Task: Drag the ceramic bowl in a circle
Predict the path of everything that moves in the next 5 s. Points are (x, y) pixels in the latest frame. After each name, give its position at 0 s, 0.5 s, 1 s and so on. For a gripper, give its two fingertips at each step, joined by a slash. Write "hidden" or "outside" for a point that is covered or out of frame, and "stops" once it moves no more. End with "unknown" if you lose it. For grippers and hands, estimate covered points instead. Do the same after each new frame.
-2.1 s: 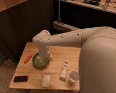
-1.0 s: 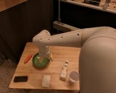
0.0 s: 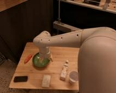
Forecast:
green ceramic bowl: (41, 60) (41, 60) (41, 60) (41, 60) (41, 60) (41, 60) (38, 61) (39, 61) stops
robot's right gripper: (41, 62)/(52, 60) (41, 62)/(52, 61) (41, 63)/(52, 62) (41, 64)/(52, 63) (42, 66)/(52, 65) (42, 67)/(51, 66) (42, 66)/(50, 65) (38, 59)/(51, 58) (39, 57)/(51, 55) (42, 59)/(52, 56) (42, 61)/(51, 59)

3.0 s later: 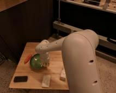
green ceramic bowl: (38, 61) (39, 61) (39, 62) (39, 62) (39, 62) (40, 62) (40, 62) stops
robot's right gripper: (42, 66)/(50, 65) (38, 59)/(51, 58) (39, 57)/(51, 55) (42, 59)/(52, 56) (42, 61)/(51, 59) (45, 60)/(48, 60) (47, 60)/(48, 60) (48, 60)/(49, 60) (49, 59)/(49, 59) (49, 59)/(49, 59) (47, 60)/(48, 60)

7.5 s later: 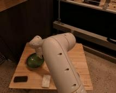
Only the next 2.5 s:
green ceramic bowl: (35, 60) (36, 57) (38, 52) (41, 52) (44, 53) (47, 53)
robot's right gripper: (42, 57)/(42, 57) (42, 54)/(43, 53) (45, 50)/(46, 50) (50, 50)/(50, 50) (52, 50)/(53, 50) (54, 52)/(56, 52)

